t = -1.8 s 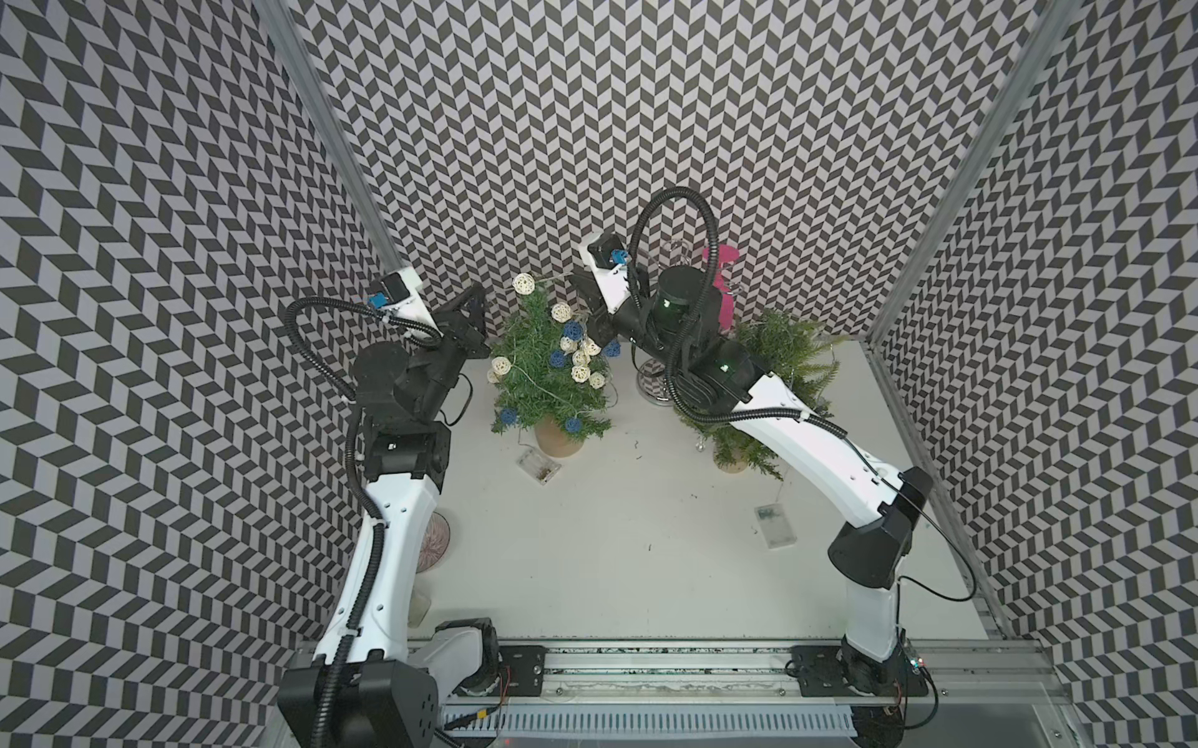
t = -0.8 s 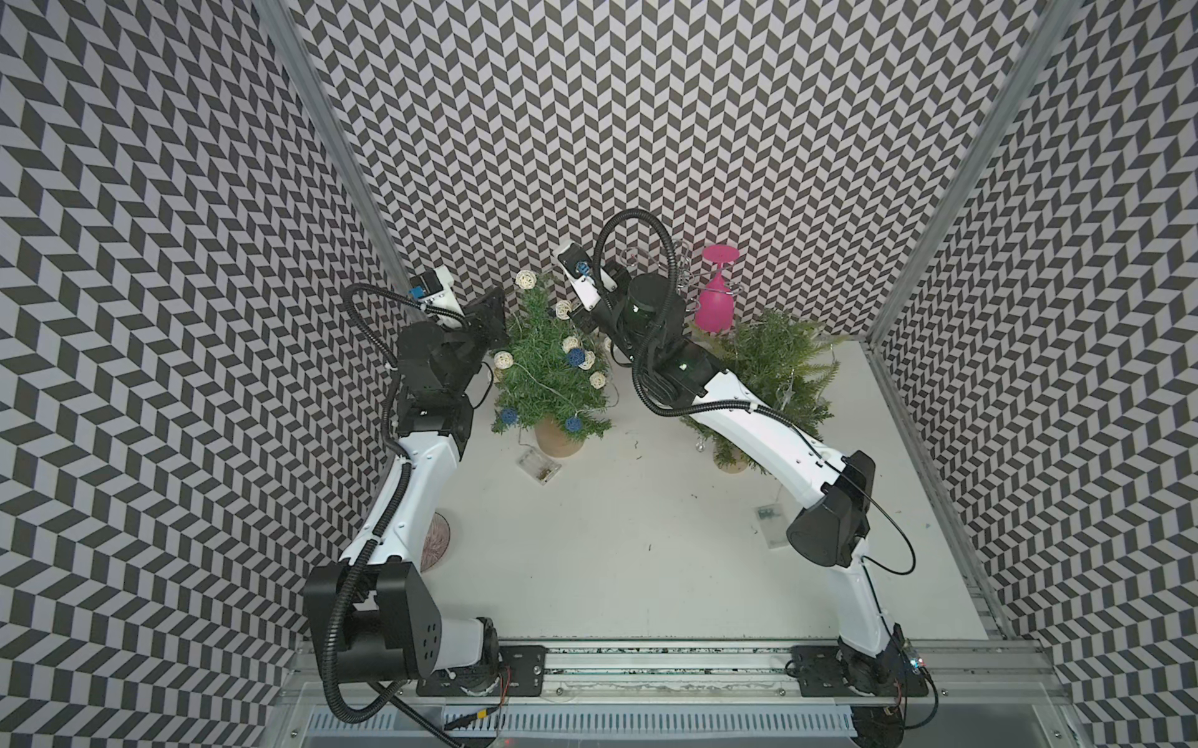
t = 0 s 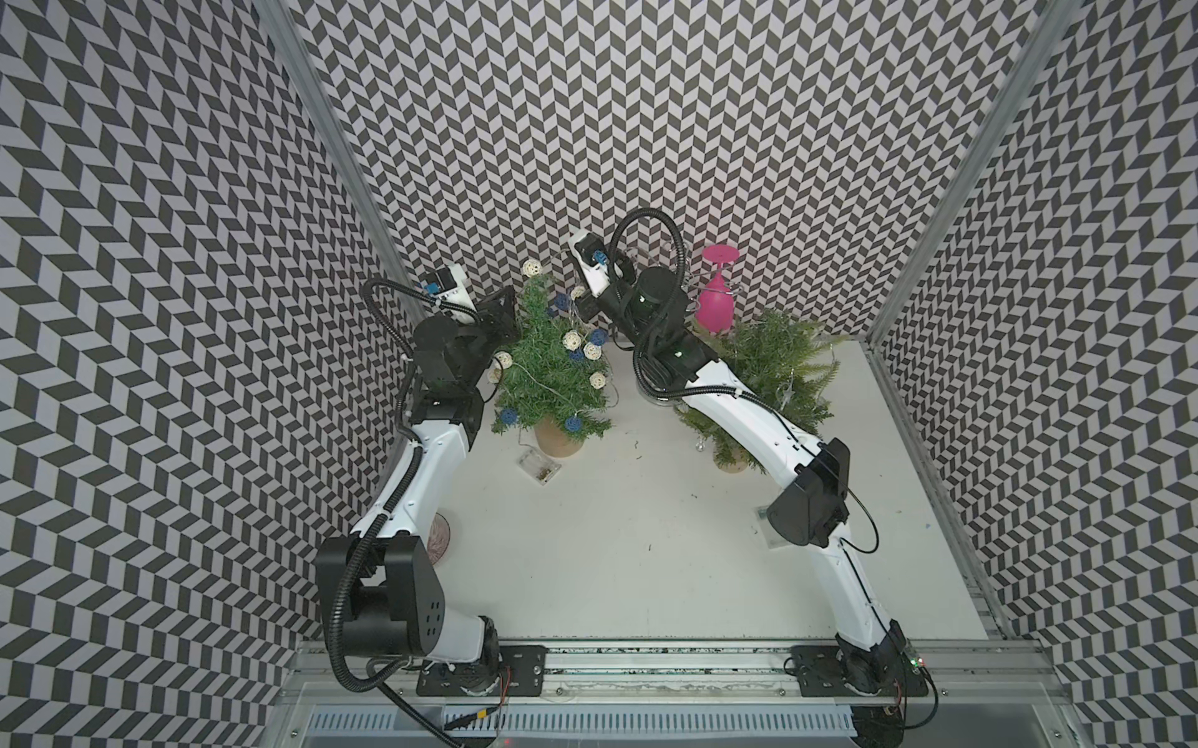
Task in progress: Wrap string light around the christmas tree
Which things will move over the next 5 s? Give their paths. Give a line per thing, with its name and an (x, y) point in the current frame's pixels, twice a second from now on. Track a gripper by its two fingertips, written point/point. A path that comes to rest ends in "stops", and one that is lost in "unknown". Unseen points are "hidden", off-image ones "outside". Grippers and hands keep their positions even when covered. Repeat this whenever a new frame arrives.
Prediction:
string light with blue and white balls: (563, 353) (565, 352) (568, 354) (576, 354) (580, 359) (584, 361) (586, 357) (584, 357) (583, 360) (588, 365) (586, 384)
left gripper: (511, 288)/(518, 335) (514, 294)/(521, 336) (516, 301)/(521, 343) (535, 326)/(538, 364) (565, 357)/(569, 380) (583, 374)/(588, 384) (584, 366)/(587, 374) (587, 356)/(593, 363) (589, 359)/(595, 367) (589, 362)/(594, 370) (586, 377)/(591, 384)
right gripper: (571, 301)/(578, 316) (575, 306)/(581, 319) (573, 315)/(580, 325) (571, 292)/(584, 325) (568, 292)/(585, 332) (569, 295)/(589, 336) (576, 291)/(600, 334) (578, 292)/(605, 335) (576, 297)/(605, 337) (578, 303)/(609, 341) (579, 308)/(614, 343)

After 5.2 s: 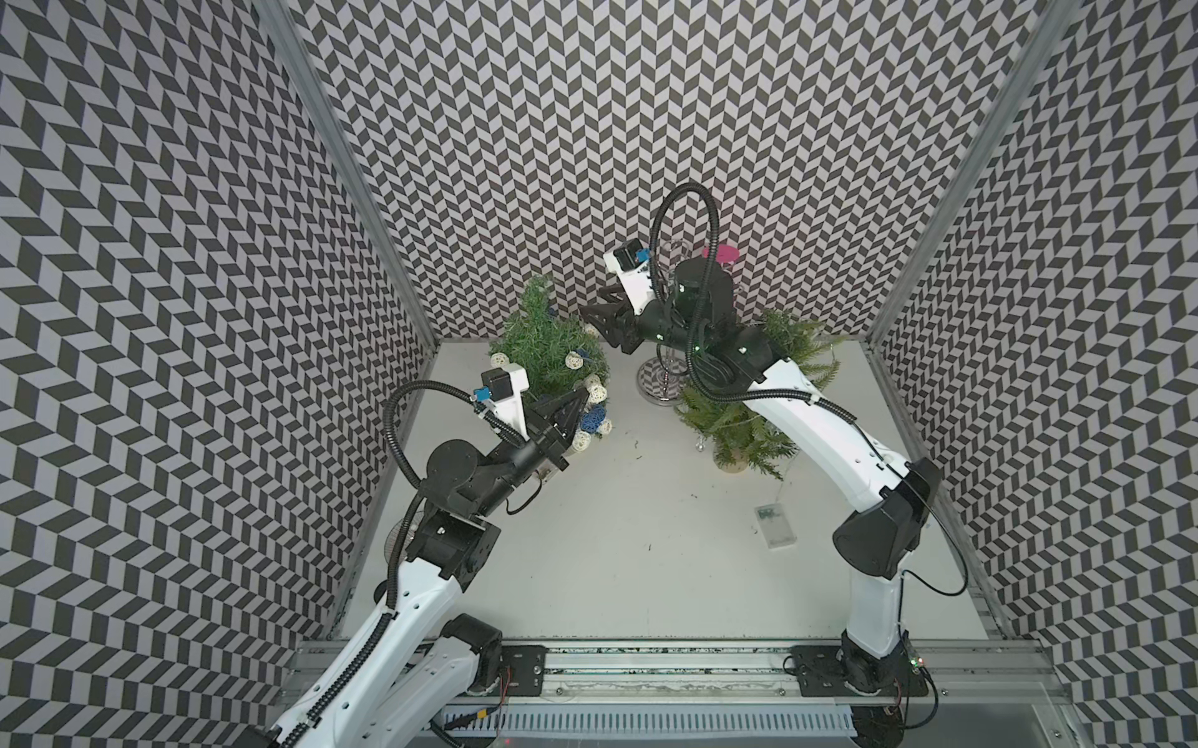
string light with blue and white balls: (582, 395) (587, 390) (583, 389) (582, 384) (580, 368) (561, 365) (551, 366) stops
left gripper: (584, 387)/(590, 393) (586, 362)/(590, 368) (580, 351)/(584, 357) (575, 336)/(579, 340) (571, 310)/(577, 316) (539, 309)/(545, 314) (519, 305)/(525, 311) (507, 299)/(515, 304) (513, 286)/(521, 290) (527, 285)/(535, 290) (506, 279)/(513, 285)
right gripper: (578, 310)/(616, 344) (600, 343)/(631, 374) (613, 398)/(645, 429) (598, 433)/(633, 465) (594, 430)/(629, 464) (597, 432)/(634, 469) (575, 418)/(613, 453) (560, 409)/(596, 442) stops

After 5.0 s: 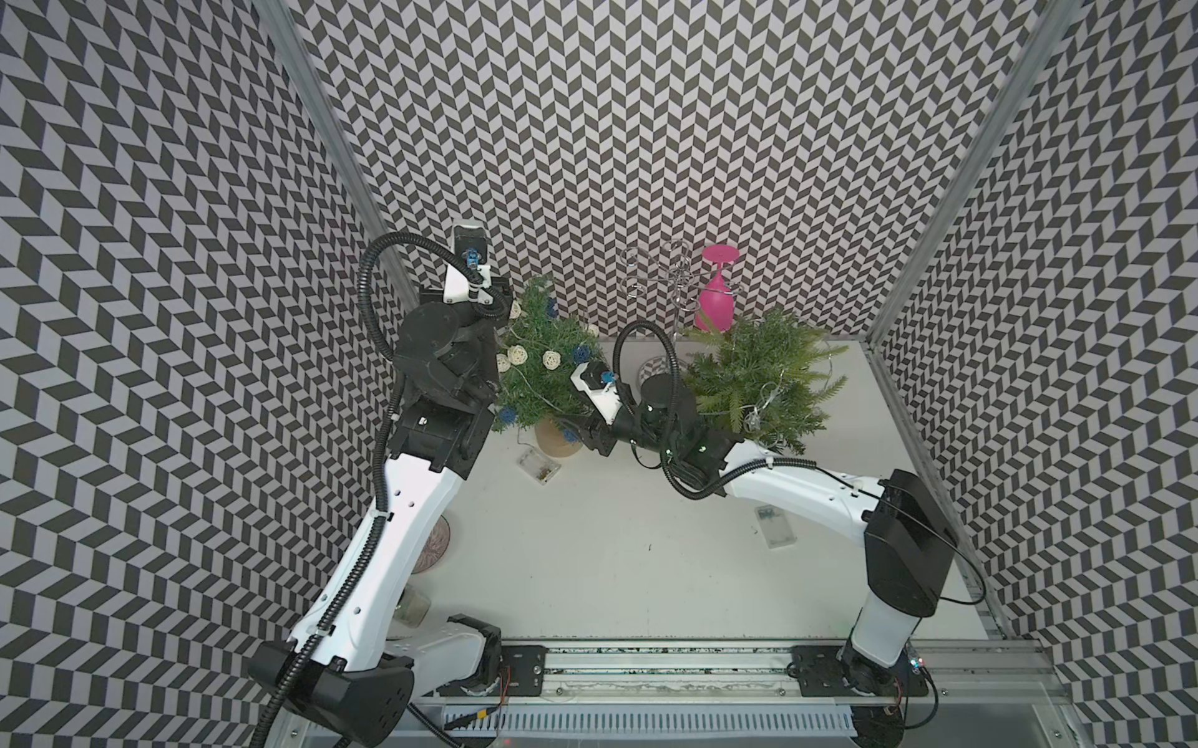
left gripper: (504, 279)/(511, 284) (513, 268)/(520, 275) (511, 264)/(520, 281) (506, 264)/(516, 293) (518, 259)/(523, 292) (524, 253)/(529, 289) (526, 249)/(535, 285) (533, 252)/(541, 288) (540, 260)/(537, 292) (532, 255)/(525, 295) (508, 304)/(513, 348)
right gripper: (560, 413)/(592, 445) (561, 415)/(593, 446) (563, 416)/(595, 448) (565, 417)/(597, 449) (565, 417)/(597, 449) (563, 417)/(595, 448) (560, 417)/(591, 448) (558, 417)/(588, 447) (556, 406)/(586, 437) (577, 368)/(609, 404) (682, 354)/(699, 395)

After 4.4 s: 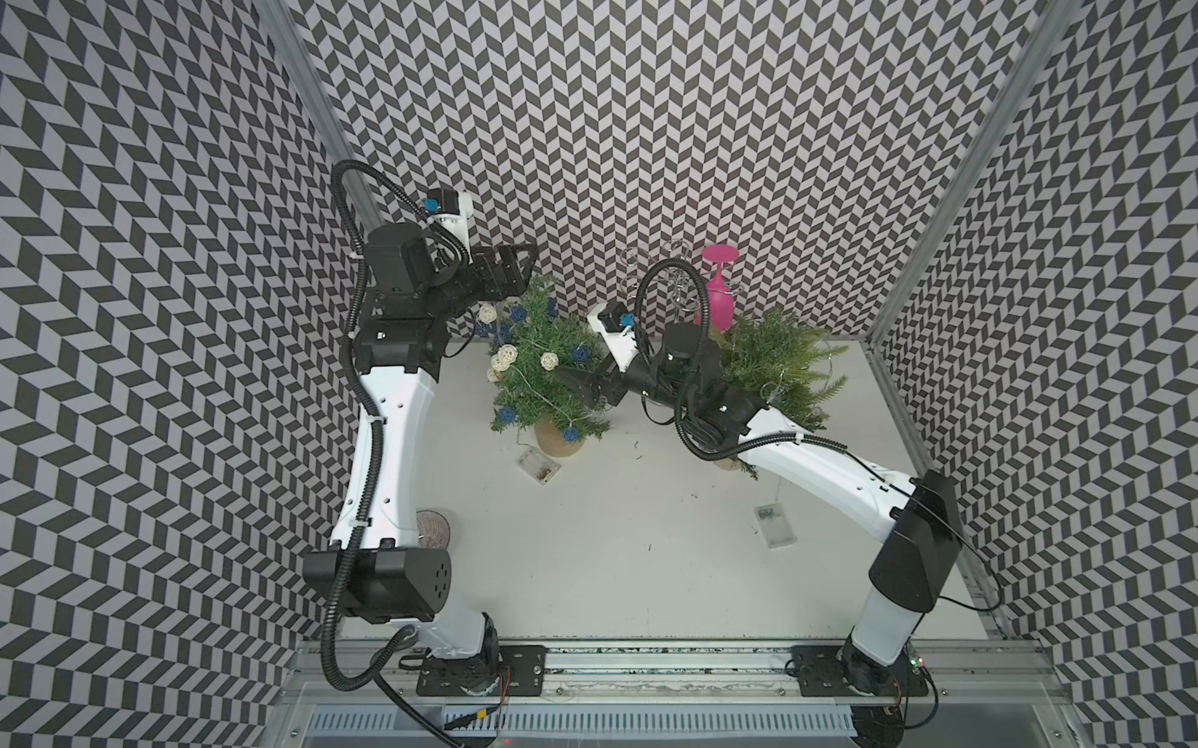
left gripper: (537, 245)/(528, 284) (513, 295)/(516, 337) (488, 344)/(503, 391) (466, 383)/(490, 430) (446, 407)/(476, 447) (476, 428)/(499, 469) (496, 430)/(512, 469) (519, 430)/(531, 468) stops
right gripper: (556, 370)/(592, 406) (661, 357)/(682, 396) (766, 343)/(772, 387) (837, 348)/(831, 392) (855, 381)/(844, 417) (838, 419)/(825, 452) (815, 428)/(802, 460) (805, 433)/(790, 460) (805, 434)/(790, 462) (801, 437)/(788, 466) (797, 441)/(785, 472)

